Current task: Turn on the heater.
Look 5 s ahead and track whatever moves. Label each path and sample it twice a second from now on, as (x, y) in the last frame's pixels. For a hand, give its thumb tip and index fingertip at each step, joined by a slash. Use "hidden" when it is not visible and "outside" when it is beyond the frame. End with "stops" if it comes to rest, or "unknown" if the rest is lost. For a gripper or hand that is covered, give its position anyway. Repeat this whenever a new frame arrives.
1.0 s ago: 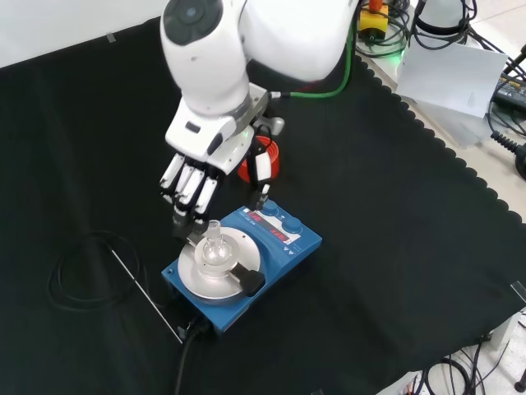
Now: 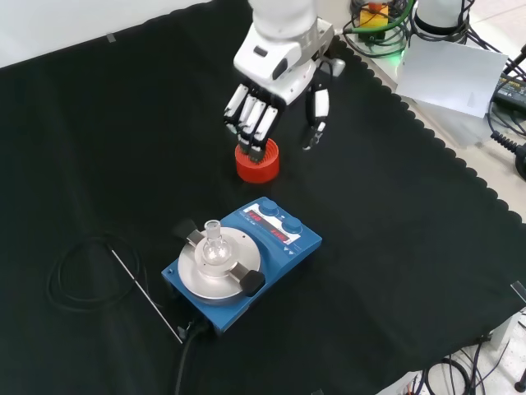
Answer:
white five-fingered robot hand: (307, 147)/(256, 160) (322, 131)/(280, 144) (326, 132)/(295, 150) (324, 149)/(292, 175) (323, 167)/(290, 200) (325, 177)/(293, 213) (324, 181)/(294, 219) (322, 181)/(292, 220) (319, 180)/(290, 218) (316, 179)/(287, 219) (314, 180)/(286, 220)

